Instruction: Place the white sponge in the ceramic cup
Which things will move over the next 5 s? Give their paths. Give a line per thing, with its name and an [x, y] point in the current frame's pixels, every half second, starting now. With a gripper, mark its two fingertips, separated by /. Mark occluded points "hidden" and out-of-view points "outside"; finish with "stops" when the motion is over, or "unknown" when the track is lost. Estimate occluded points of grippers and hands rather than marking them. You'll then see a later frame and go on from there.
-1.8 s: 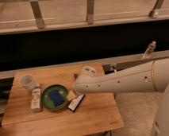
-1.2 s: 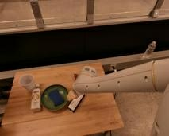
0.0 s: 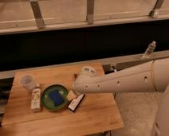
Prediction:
robot's right gripper: [69, 98]/[82, 85] [60, 94]/[72, 80] [54, 92]/[66, 79] [54, 93]/[66, 79] [46, 101]/[57, 85] [47, 103]/[57, 88] [47, 104]/[58, 89] [48, 104]/[58, 90] [47, 105]/[58, 91] [48, 104]/[56, 93] [51, 100]/[52, 97]

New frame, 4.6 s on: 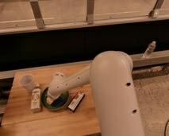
blue sponge: [56, 98] [56, 98] [57, 91] [48, 84] [39, 78] [31, 73] [27, 73] [24, 74] [22, 76] [21, 78] [22, 78]
robot's right gripper: [48, 103]/[55, 94] [51, 98]/[52, 97] [53, 89]/[54, 88] [49, 78]/[50, 78] [40, 73]/[41, 72] [27, 72]/[28, 71] [22, 73]/[23, 72] [20, 74]/[20, 73] [18, 74]/[19, 73] [16, 76]/[17, 75] [17, 77]/[17, 76]

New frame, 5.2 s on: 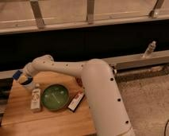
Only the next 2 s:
blue sponge: [23, 78] [23, 78] [24, 80] [26, 81] [27, 82]
robot's right gripper: [18, 77]/[19, 76] [17, 80]/[20, 73] [15, 85]/[22, 69] stops

